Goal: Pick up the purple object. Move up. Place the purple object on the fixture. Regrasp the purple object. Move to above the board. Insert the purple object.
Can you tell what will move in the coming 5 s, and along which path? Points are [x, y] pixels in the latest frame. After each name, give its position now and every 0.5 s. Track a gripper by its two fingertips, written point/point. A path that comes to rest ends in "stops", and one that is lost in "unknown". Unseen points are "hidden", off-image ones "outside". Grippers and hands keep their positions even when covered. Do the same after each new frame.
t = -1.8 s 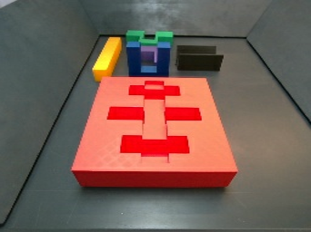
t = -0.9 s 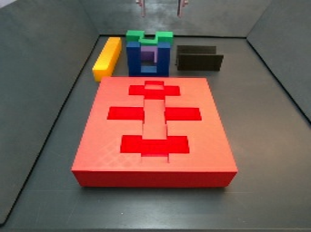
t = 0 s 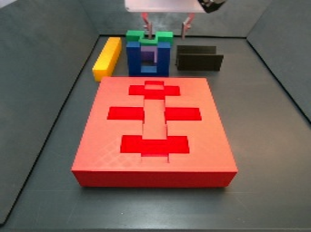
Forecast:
gripper: [183, 37]/[152, 38] [174, 40]/[143, 41] [175, 43]/[144, 43] [177, 49]/[147, 49] [171, 53]/[141, 52] [172, 53]/[142, 52] [170, 56]/[141, 56] [172, 58]/[143, 57] [171, 59]/[142, 58] [169, 58]/[140, 57] [167, 60]/[138, 58]

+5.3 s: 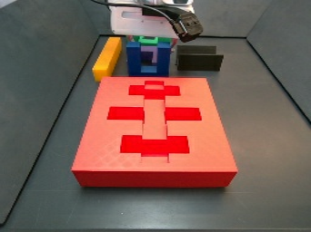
purple U-shaped block: [146, 57] [146, 57] [146, 57] [146, 57] [142, 57] [142, 57] [142, 56] [142, 52] [144, 35] [156, 16] [170, 3]
gripper: [166, 60]/[137, 58] [170, 60]/[141, 58] [172, 65]/[143, 64] [169, 67]/[141, 65] [160, 66]/[148, 65] [161, 66]/[148, 65] [160, 64]/[147, 63] [160, 57]/[147, 56] [160, 47]/[147, 47] [178, 21]/[163, 20] [192, 6]/[176, 4]

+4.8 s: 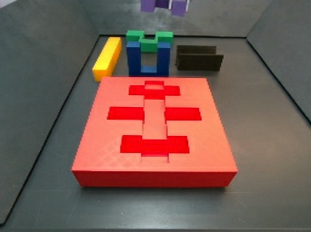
purple U-shaped block: [165, 2] [178, 4] [187, 14] [193, 26] [196, 35] [200, 43] [202, 48] [203, 51] stops
gripper: [186, 9]/[170, 8] [202, 4]/[186, 4] [209, 12]/[193, 14] [217, 22]/[201, 23] [221, 32]/[206, 33] [222, 39]/[208, 40] [226, 43]/[211, 43] [238, 35]/[206, 37] [250, 19]/[214, 25] [266, 15]/[227, 23] [262, 17]/[224, 17]

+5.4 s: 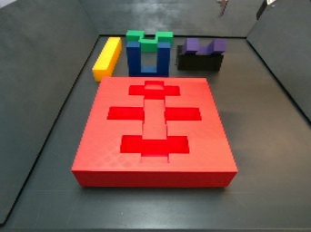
gripper: [258, 16]/[222, 13] [251, 13]/[216, 11] [241, 20]/[208, 20] [232, 33]/[201, 33] [233, 36]/[201, 34] [240, 39]/[208, 43] [239, 45]/[208, 49] [232, 44]/[218, 46] [230, 45]/[216, 46] [227, 44]/[213, 46] [233, 19]/[218, 20]

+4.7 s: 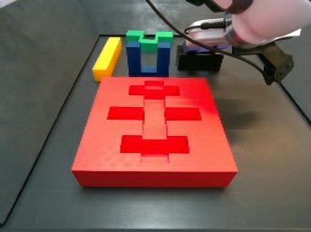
purple U-shaped block: [205, 44] hidden hidden hidden hidden [126, 0] [140, 9] [162, 52] [169, 94] [163, 117] [158, 122]
gripper: [227, 43]/[213, 44] outside outside outside outside outside outside [213, 20]/[181, 21] [211, 77]/[181, 78] [207, 106]/[177, 107] [202, 107]/[172, 107]

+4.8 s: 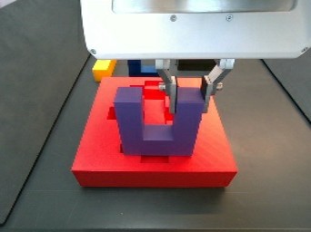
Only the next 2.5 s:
purple U-shaped block: [159, 122] [157, 122] [154, 123] [153, 126] [157, 142] [157, 140]
gripper: [203, 107]/[173, 107] [202, 106]/[172, 106] [200, 105]/[171, 105] [193, 110]/[165, 111] [195, 132]/[169, 133] [195, 129]/[169, 129]

